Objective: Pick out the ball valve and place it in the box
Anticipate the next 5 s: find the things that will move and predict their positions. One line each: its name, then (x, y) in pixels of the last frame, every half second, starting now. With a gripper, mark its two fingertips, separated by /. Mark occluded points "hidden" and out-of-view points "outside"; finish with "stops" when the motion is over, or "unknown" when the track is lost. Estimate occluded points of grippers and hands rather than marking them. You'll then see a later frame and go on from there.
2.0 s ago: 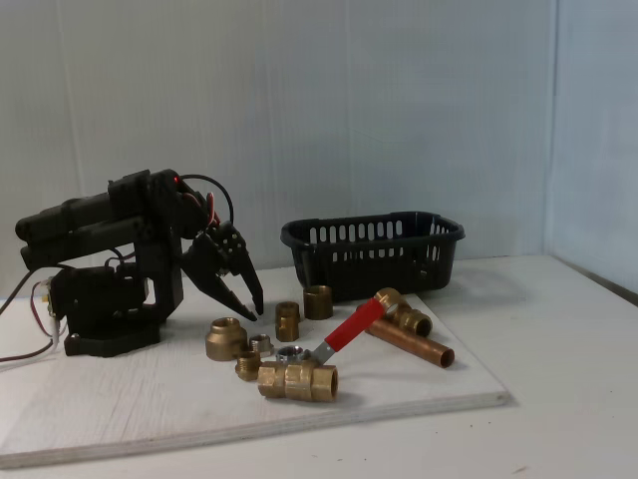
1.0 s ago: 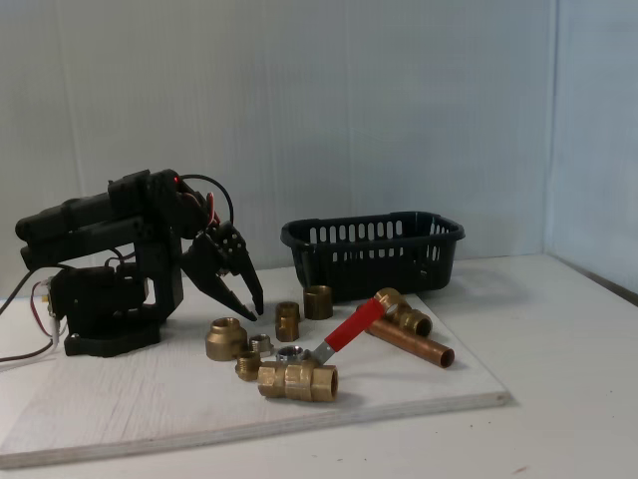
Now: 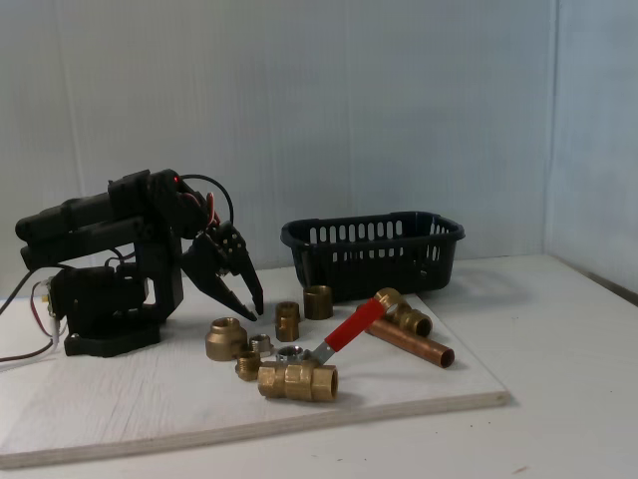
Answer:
gripper: (255, 319)/(255, 319) (255, 319)/(255, 319) (255, 319)/(255, 319) (255, 319)/(255, 319) (255, 319)/(255, 319) (257, 305)/(257, 305) (264, 282)/(264, 282) (263, 260)/(263, 260) (255, 244)/(255, 244) (263, 221)/(272, 209) (276, 253)/(291, 245)

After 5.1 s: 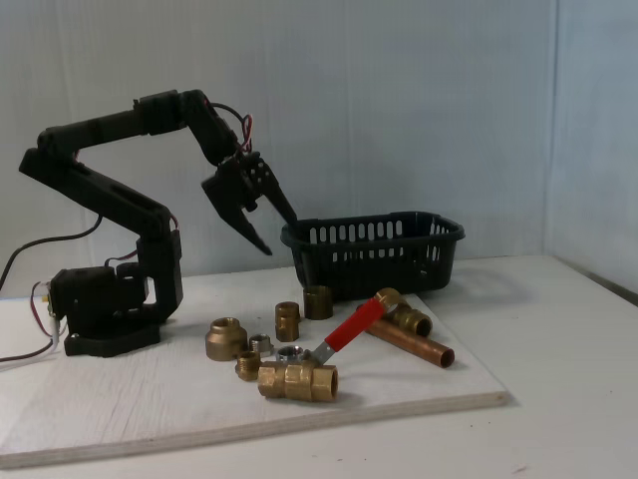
gripper: (275, 255)/(290, 247) (263, 266)/(278, 259) (269, 281)/(286, 276) (268, 292)/(284, 288) (269, 302)/(285, 297) (270, 301)/(286, 296) (271, 299)/(287, 294) (275, 314)/(292, 311) (277, 314)/(293, 310) (273, 279)/(290, 274) (267, 287)/(288, 278)

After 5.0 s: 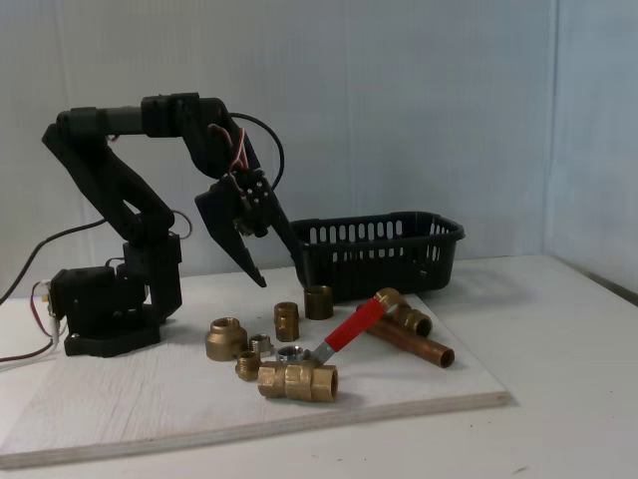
gripper: (267, 287)/(288, 278) (263, 313)/(286, 307) (264, 300)/(288, 295) (262, 323)/(285, 319) (249, 349)/(269, 350) (266, 344)/(287, 344) (274, 346)/(295, 345) (270, 348)/(289, 348) (270, 364)/(288, 364) (263, 349)/(281, 349) (252, 338)/(265, 338)

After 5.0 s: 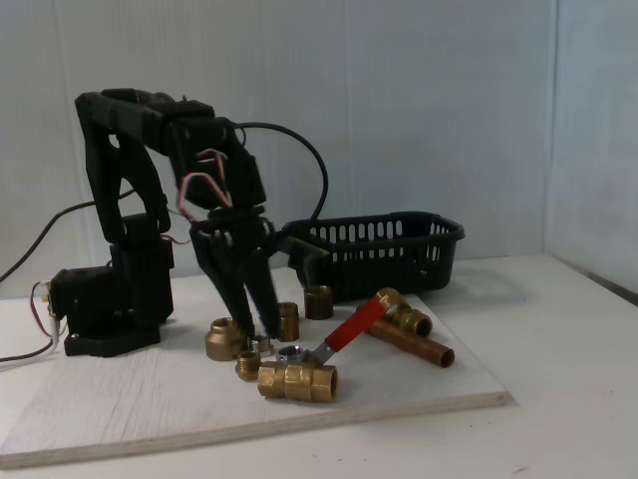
gripper: (252, 338)/(265, 338) (242, 340)/(249, 341) (234, 343)/(242, 344) (276, 326)/(287, 326) (274, 349)/(285, 351) (272, 363)/(284, 368) (272, 369)/(283, 374) (272, 376)/(285, 380) (268, 379)/(280, 384) (265, 386)/(279, 391) (263, 387)/(279, 394)

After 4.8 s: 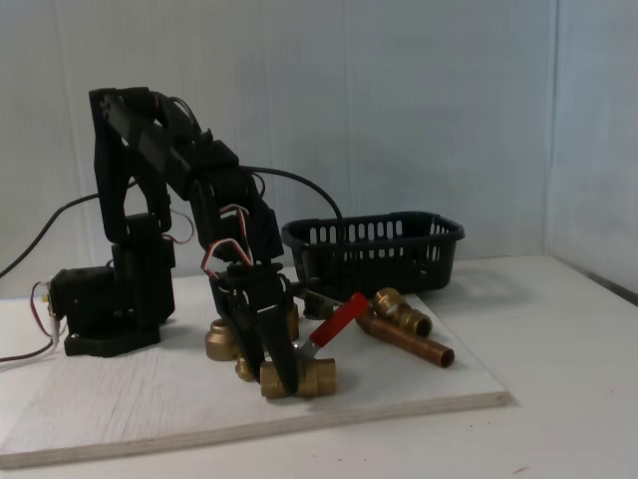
brass ball valve with red handle: (311, 358) (311, 356) (311, 356) (312, 353) (312, 353) (312, 353) (307, 350) (309, 349) (320, 347) (318, 346) (307, 348)
gripper: (263, 387)/(279, 394) (263, 387)/(275, 392) (263, 387)/(274, 392) (263, 387)/(273, 391) (263, 387)/(273, 390) (263, 387)/(272, 390) (256, 381)/(266, 385) (262, 370)/(272, 374) (276, 348)/(284, 350) (276, 340)/(284, 342) (289, 303)/(295, 303)

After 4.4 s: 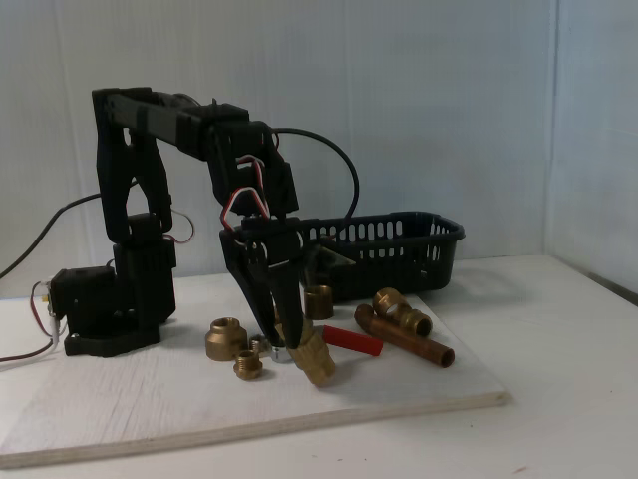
brass ball valve with red handle: (320, 346) (309, 347) (298, 348) (289, 349) (289, 349) (289, 349) (289, 349) (289, 349) (289, 349) (289, 349) (295, 350)
small threaded brass fitting: (247, 365) (240, 366) (233, 366) (227, 366) stops
gripper: (276, 340)/(285, 342) (284, 311)/(291, 312) (292, 289)/(298, 289) (284, 320)/(302, 323) (260, 333)/(274, 341) (245, 340)/(254, 352) (243, 340)/(252, 352) (238, 343)/(240, 356) (226, 348)/(225, 363) (252, 338)/(258, 351) (244, 367)/(250, 384)

